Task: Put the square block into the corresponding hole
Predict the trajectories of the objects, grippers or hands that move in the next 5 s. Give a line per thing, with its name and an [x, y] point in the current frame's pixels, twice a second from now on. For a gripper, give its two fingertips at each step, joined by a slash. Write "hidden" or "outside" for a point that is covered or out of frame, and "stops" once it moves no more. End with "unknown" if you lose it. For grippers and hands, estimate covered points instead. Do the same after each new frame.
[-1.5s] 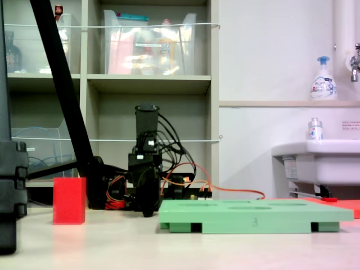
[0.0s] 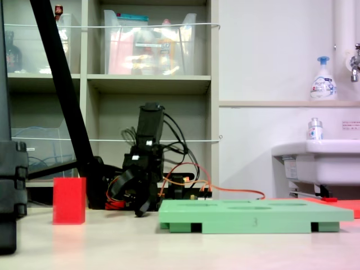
red square block: [69, 201] [69, 201] [69, 201] [69, 201] [69, 201] [70, 201] [72, 199] [78, 196] [127, 154] [217, 172] [225, 179]
black robot gripper: [112, 194]/[139, 215] [105, 192]/[140, 204] [77, 142]/[127, 172] [52, 150]/[112, 180] [38, 180]/[100, 201] [34, 199]/[92, 210] [47, 201]/[92, 202] [60, 201]/[98, 197] [111, 149]/[147, 156] [200, 173]/[232, 174] [209, 179]/[241, 181]

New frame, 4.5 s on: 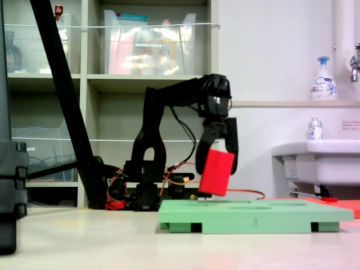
red square block: [217, 172] [225, 179] [234, 186] [240, 192] [238, 195] [236, 199] stops
black robot gripper: [200, 173]/[232, 174] [209, 179]/[241, 181] [217, 185]/[250, 188] [220, 182]/[254, 187] [197, 139]/[238, 151] [174, 96]/[223, 116] [124, 106]/[154, 134] [140, 192]/[155, 207] [150, 214]/[153, 216] stops

